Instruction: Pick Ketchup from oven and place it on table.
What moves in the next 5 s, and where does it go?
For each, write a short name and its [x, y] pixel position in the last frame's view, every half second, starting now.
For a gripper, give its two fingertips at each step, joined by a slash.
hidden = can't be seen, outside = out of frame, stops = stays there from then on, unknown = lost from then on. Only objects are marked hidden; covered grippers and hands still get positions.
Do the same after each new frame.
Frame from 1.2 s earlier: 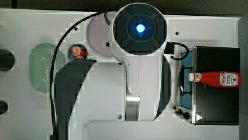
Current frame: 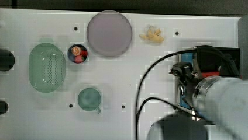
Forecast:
red ketchup bottle: [217, 79] hidden [217, 79] [217, 79] [217, 79] [218, 77] [221, 79] hidden hidden [122, 69] hidden
gripper: [189, 99]/[178, 73] [210, 96]/[204, 74] [238, 96]/[235, 73] [231, 92]/[232, 71] [220, 88]/[222, 69] [225, 86]/[226, 71] [227, 88]/[229, 73] outside/[247, 63] [202, 68]/[195, 49] [141, 61]/[130, 46] [125, 74]/[116, 63]

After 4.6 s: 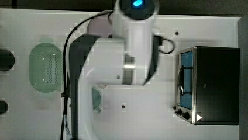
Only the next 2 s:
gripper: [130, 65]/[119, 52] [127, 76]/[119, 67] [137, 81]/[130, 71] [142, 85]/[133, 71] [134, 73]/[123, 58]

